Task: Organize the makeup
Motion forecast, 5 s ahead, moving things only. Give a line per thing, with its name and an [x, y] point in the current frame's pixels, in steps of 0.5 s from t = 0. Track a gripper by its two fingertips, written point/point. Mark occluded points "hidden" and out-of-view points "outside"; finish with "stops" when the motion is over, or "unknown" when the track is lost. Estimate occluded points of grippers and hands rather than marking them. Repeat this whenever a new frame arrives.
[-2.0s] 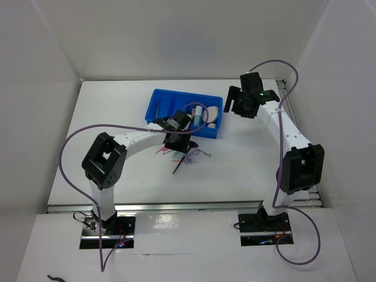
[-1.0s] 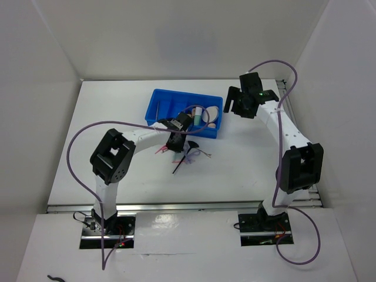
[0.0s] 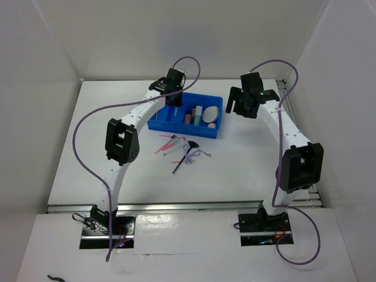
lavender eyelash curler: [190, 156] [190, 156] [190, 156] hidden [190, 156] hidden [189, 143] hidden hidden hidden hidden
robot's left gripper: [176, 105]/[178, 105] [169, 113]/[181, 115] [182, 155]/[199, 159] [182, 162]/[195, 163] [187, 159]/[194, 159] [187, 155]/[191, 155] [183, 142]/[187, 142] [177, 104]/[181, 104] [173, 108]/[177, 108] [171, 109]/[183, 108] [193, 131]/[201, 132]

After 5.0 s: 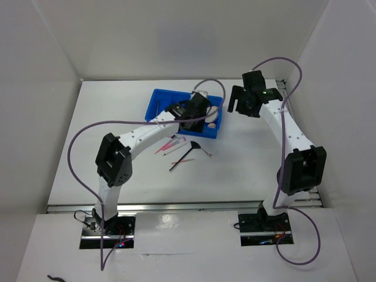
silver tweezers: [206, 153] [206, 153] [207, 153] [209, 152] [214, 153] hidden [178, 110] [176, 113] hidden hidden hidden
robot's left gripper: [191, 127]/[199, 129] [177, 144]/[186, 144] [142, 128]/[151, 125] [143, 132]/[153, 129] [143, 133]/[153, 129] [133, 134]/[143, 130] [129, 134]/[139, 130] [144, 139]/[150, 138] [165, 148]/[176, 151] [167, 150]/[174, 152] [173, 152]/[174, 153]
robot's right gripper: [231, 111]/[248, 114] [218, 129]/[229, 130] [199, 152]/[208, 149] [205, 152]/[209, 151] [214, 154]/[214, 154] [192, 105]/[192, 105] [178, 109]/[178, 109] [175, 104]/[185, 103] [226, 96]/[238, 98] [232, 104]/[244, 106] [232, 105]/[245, 106]

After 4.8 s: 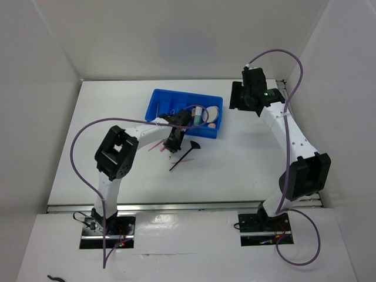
thin white brush: [175, 148] [176, 138] [167, 111] [164, 109] hidden [166, 113] stops
thick pink blush brush: [169, 143] [169, 143] [169, 143] [169, 143] [169, 144] [169, 144] [169, 144] [171, 148] [172, 130] [165, 112] [159, 115]
robot's left gripper: [172, 151]/[173, 152] [177, 138]/[178, 139] [169, 98]/[170, 99] [156, 101]/[160, 101] [156, 119]/[165, 120] [159, 143]/[172, 145] [162, 145]/[171, 147] [168, 148]/[169, 148] [175, 143]/[176, 143] [164, 112]/[165, 112] [154, 112]/[164, 112]

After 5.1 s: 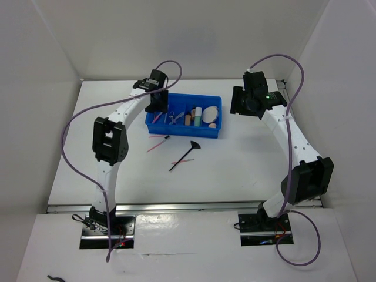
pink brow comb with black bristles: [159, 144] [159, 144] [159, 144] [163, 150] [159, 124] [155, 112] stops
robot's left gripper: [153, 112]/[164, 113] [148, 135]/[157, 136] [153, 144]/[162, 146] [164, 146]/[164, 146] [171, 131]/[171, 131] [162, 104]/[166, 104] [151, 108]/[153, 108] [136, 143]/[147, 139] [129, 129]/[138, 124] [135, 128]/[142, 123] [135, 136]/[138, 134]

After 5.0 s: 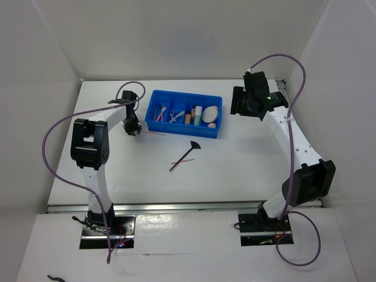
thin pink brush: [154, 133] [154, 133] [154, 133] [154, 134] [158, 141] [161, 143] [161, 143] [161, 147] [160, 128] [160, 111] [155, 113]
robot's left gripper: [135, 135]/[138, 133] [136, 137]/[141, 134] [138, 126]/[138, 126] [144, 130]/[144, 130] [151, 146]/[151, 146] [155, 153]/[157, 152] [156, 140]/[166, 138] [160, 145]/[160, 145] [161, 130]/[161, 130] [161, 107]/[161, 107] [155, 108]/[166, 107]

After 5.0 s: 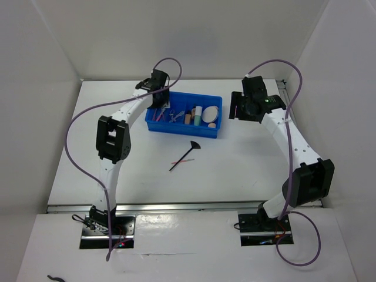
coral and silver eyebrow razor: [183, 161] [183, 161] [183, 161] [183, 163] [184, 165] [185, 167] [185, 167] [185, 167] [183, 158] [170, 112] [166, 114]
robot's left gripper: [155, 108]/[166, 107] [182, 136]/[192, 140] [186, 153]/[194, 158] [184, 152]/[187, 154] [184, 147]/[184, 147] [172, 126]/[172, 126] [182, 160]/[187, 163] [184, 167]/[187, 169] [184, 156]/[184, 156] [164, 99]/[164, 99] [156, 105]/[165, 105]

